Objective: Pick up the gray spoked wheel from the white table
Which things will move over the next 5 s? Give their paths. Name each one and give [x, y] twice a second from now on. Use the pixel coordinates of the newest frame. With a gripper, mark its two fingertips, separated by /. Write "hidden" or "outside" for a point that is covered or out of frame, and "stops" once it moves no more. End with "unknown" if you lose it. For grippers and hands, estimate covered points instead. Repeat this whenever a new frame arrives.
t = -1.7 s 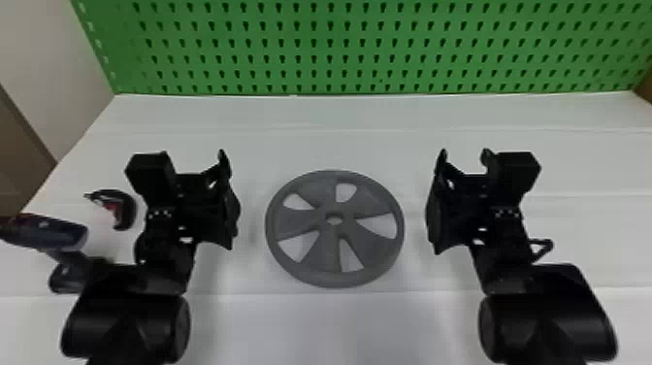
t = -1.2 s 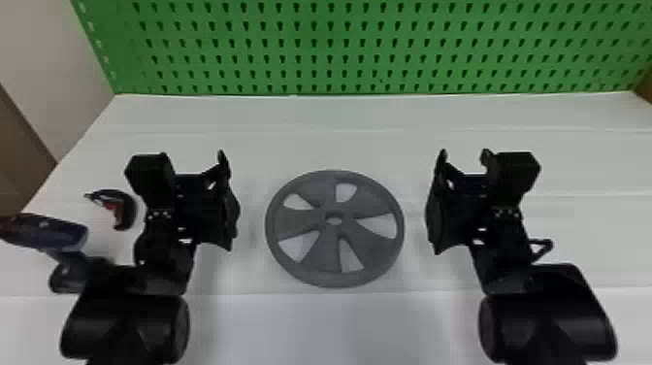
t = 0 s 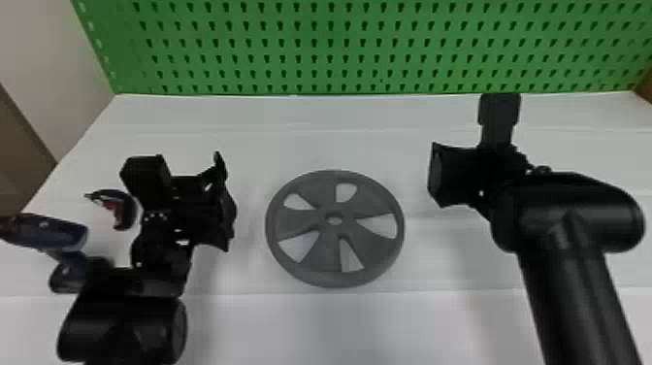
robot's left gripper: [170, 158]/[222, 156] [170, 158]/[222, 156] [171, 158]/[223, 156] [171, 157]/[223, 156] [178, 155]/[230, 155] [185, 148]/[237, 152] stops
robot's right gripper: [443, 153]/[476, 154] [450, 173]/[484, 173] [459, 171]/[494, 171] [442, 176]/[475, 175] [450, 190]/[482, 189] [451, 208]/[483, 206] [452, 226]/[483, 223] [456, 222]/[488, 219] [431, 222]/[461, 218] [407, 222]/[435, 214] [398, 228]/[425, 218]

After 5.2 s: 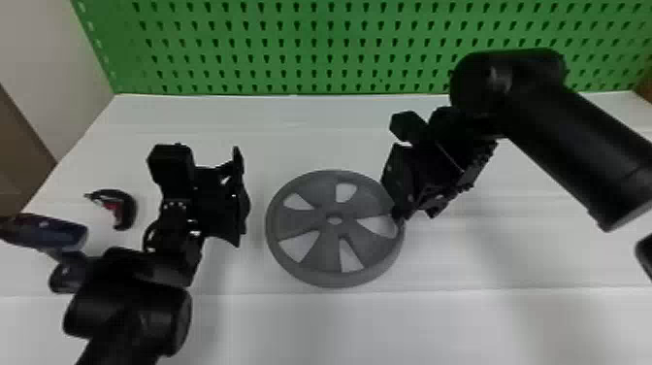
robot's right gripper: [399, 228]/[426, 218] [399, 222]/[427, 213] [408, 209]/[439, 203] [395, 204]/[427, 203] [389, 205]/[421, 206] [382, 213]/[413, 215] [384, 219]/[414, 220] [383, 226]/[413, 227] [381, 230]/[410, 231] [385, 231]/[413, 232] [393, 233]/[405, 233]

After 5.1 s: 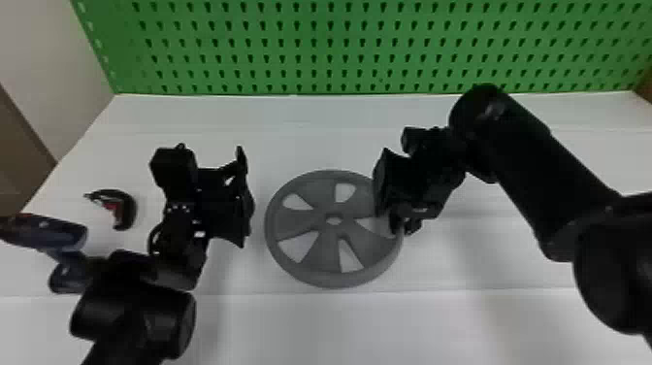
gray spoked wheel: [333, 227] [334, 231] [334, 236] [341, 219] [349, 189] [352, 169] [352, 162] [359, 147] [370, 119] [375, 96] [378, 92]
robot's left gripper: [192, 148]/[243, 151] [192, 147]/[243, 150] [191, 147]/[243, 151] [190, 149]/[242, 152] [188, 152]/[240, 155] [187, 153]/[238, 156] [186, 154]/[238, 157] [185, 154]/[236, 156] [181, 152]/[233, 154] [176, 149]/[229, 151] [177, 147]/[230, 148]
robot's right gripper: [395, 233]/[403, 234] [397, 235]/[402, 235] [397, 234]/[402, 234] [403, 223]/[408, 223] [416, 189]/[422, 189] [418, 167]/[423, 168] [418, 166]/[423, 167] [425, 158]/[430, 159] [437, 131]/[442, 133] [445, 104]/[450, 105] [450, 99]/[456, 99]

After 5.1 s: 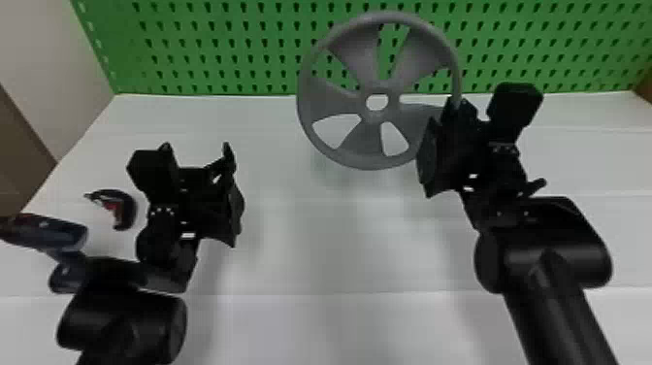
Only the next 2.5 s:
gray spoked wheel: [379, 92] [377, 106] [375, 117] [371, 123] [368, 126] [367, 126]
robot's right gripper: [451, 100]/[457, 100] [452, 111]/[458, 111] [448, 122]/[454, 122] [445, 126]/[451, 126] [440, 128]/[446, 128] [439, 129]/[445, 129]

